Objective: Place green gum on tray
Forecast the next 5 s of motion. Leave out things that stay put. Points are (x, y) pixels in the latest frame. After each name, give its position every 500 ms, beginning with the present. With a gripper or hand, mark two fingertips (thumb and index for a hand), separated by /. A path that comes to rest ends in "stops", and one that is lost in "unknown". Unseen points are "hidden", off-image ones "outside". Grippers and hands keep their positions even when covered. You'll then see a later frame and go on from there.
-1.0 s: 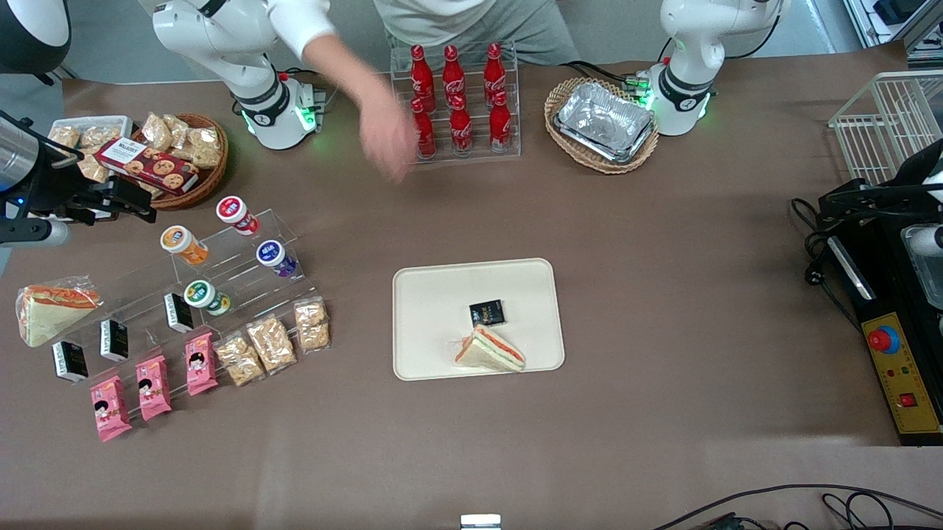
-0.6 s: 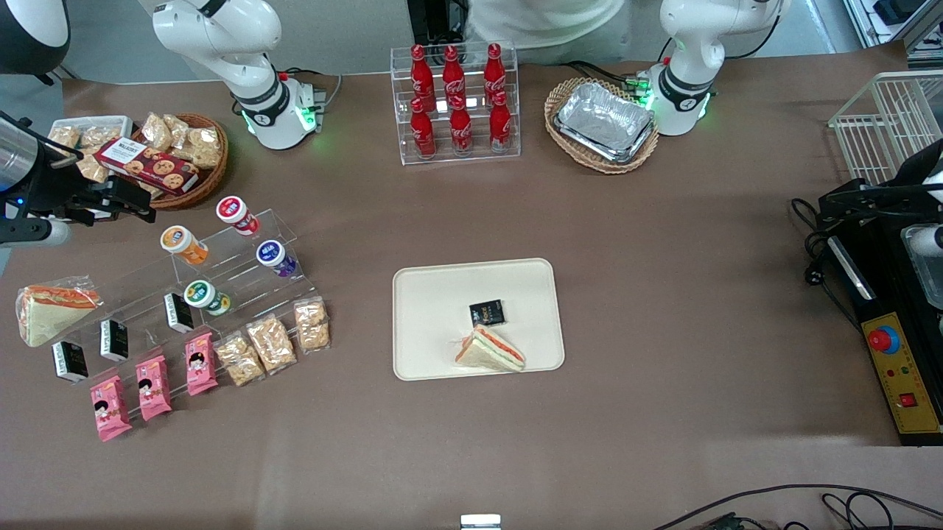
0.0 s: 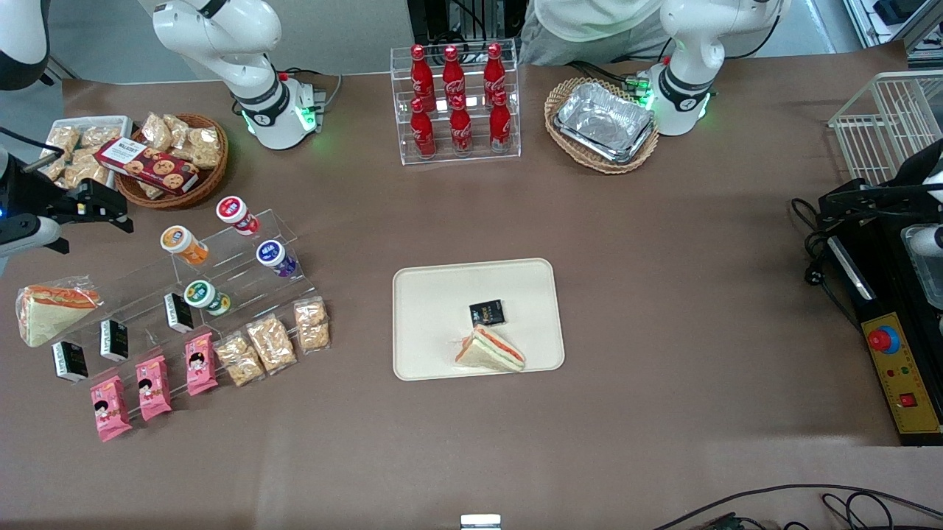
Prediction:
green-lidded gum bottle: (206, 297) (206, 297) (206, 297) (206, 297) (206, 297) (205, 297) (196, 295) (187, 293) (175, 286) (135, 241) (235, 219)
human hand: outside (788, 37)/(797, 50) (742, 82)/(750, 97) (744, 70)/(751, 83) (781, 22)/(785, 31) outside outside outside outside outside outside
gripper: (74, 247)/(132, 228) (87, 275)/(140, 257) (129, 299)/(176, 281) (165, 303)/(208, 288) (177, 300)/(219, 285) (183, 300)/(224, 286) (199, 303)/(228, 293) (198, 304)/(223, 296) (157, 296)/(185, 285) (118, 247)/(151, 238) (218, 216)/(250, 216)

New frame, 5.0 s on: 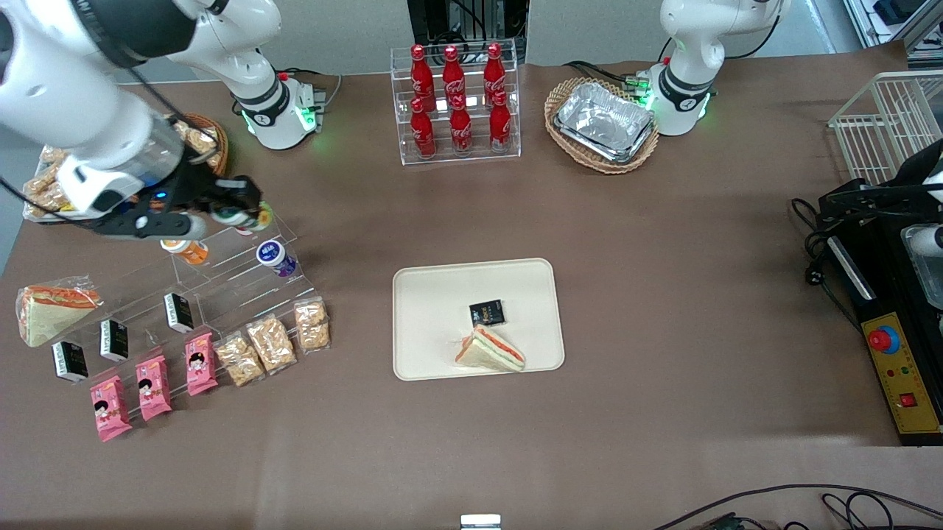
green-lidded gum bottle: (245, 216) (300, 231) (356, 246) (396, 263) (411, 284) stops
gripper: (227, 213)/(259, 213) (293, 209)/(323, 214) (358, 233)/(383, 242) (391, 263)/(412, 273) (405, 282)/(424, 293) (405, 285)/(424, 297) (399, 281)/(429, 300) (396, 284)/(427, 304) (388, 271)/(425, 291) (350, 229)/(398, 241) (236, 215)/(292, 208)

